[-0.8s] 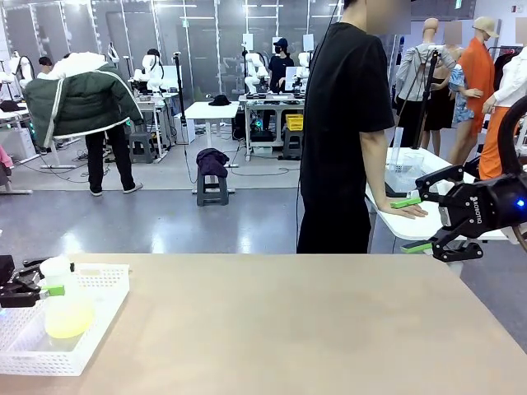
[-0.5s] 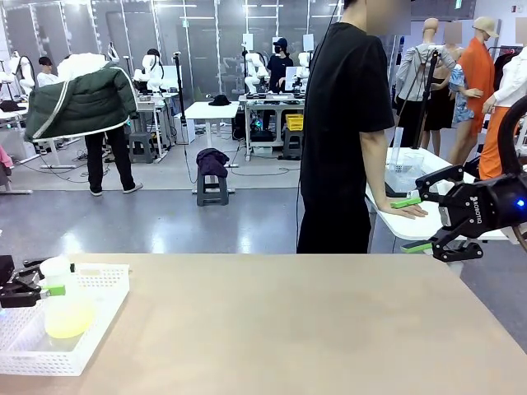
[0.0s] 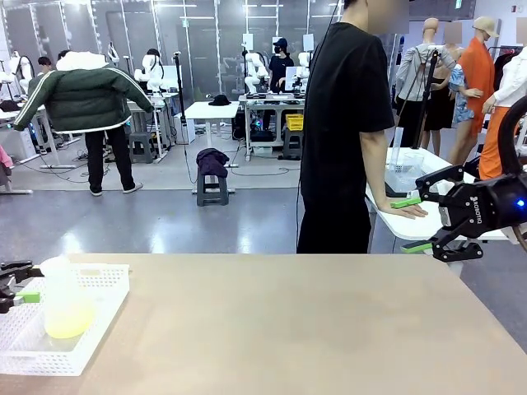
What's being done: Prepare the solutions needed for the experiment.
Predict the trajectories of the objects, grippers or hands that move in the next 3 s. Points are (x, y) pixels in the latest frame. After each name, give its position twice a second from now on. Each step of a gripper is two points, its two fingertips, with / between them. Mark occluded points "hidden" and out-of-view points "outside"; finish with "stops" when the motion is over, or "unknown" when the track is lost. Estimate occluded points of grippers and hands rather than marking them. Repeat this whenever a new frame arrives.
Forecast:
robot's left gripper: (39, 298)/(51, 273) outside/(5, 265) outside/(13, 243) (17, 215)/(65, 230) (62, 198)/(93, 233) (83, 199)/(106, 237) (81, 200)/(104, 238)

